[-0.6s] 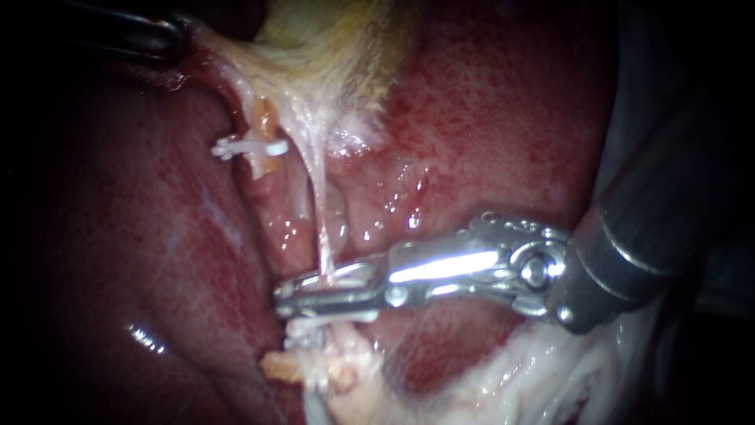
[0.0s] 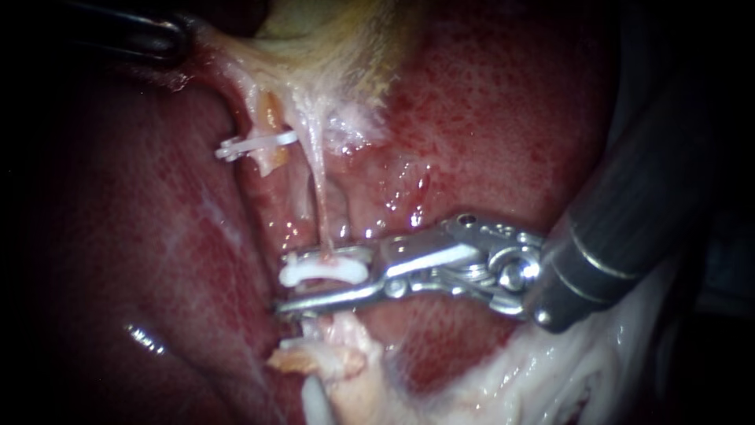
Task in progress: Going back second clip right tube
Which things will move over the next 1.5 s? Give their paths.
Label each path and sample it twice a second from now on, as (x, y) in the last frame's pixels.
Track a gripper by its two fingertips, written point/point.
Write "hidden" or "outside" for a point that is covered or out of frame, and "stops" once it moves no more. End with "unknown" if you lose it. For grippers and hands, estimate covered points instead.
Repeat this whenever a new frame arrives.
white surgical clip: (323, 272) (333, 267) (333, 268) (348, 274)
gallbladder with attached tubes: (321, 65) (321, 66) (321, 66) (339, 76)
left gripper: (191, 29)/(186, 50) (191, 31)/(186, 51) (191, 31)/(186, 51) (225, 59)/(219, 78)
right gripper: (284, 256)/(274, 309) (339, 230)/(323, 296) (422, 217)/(420, 292) (454, 208)/(454, 283)

